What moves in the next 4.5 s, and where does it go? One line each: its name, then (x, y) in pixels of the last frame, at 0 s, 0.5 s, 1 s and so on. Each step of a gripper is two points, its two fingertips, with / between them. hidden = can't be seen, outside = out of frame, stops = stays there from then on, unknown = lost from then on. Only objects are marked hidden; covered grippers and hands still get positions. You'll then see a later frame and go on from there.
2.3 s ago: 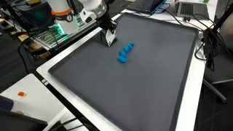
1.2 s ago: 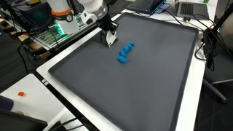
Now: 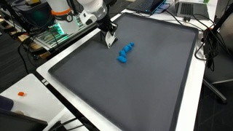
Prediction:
gripper: (112, 35)/(112, 35) (112, 35)/(112, 35) (112, 35)/(112, 35) (111, 34)/(112, 34) (111, 34)/(112, 34) (106, 33)/(113, 35) (104, 29)/(116, 31) (102, 22)/(116, 21) (108, 12)/(123, 6) (112, 11)/(126, 3)

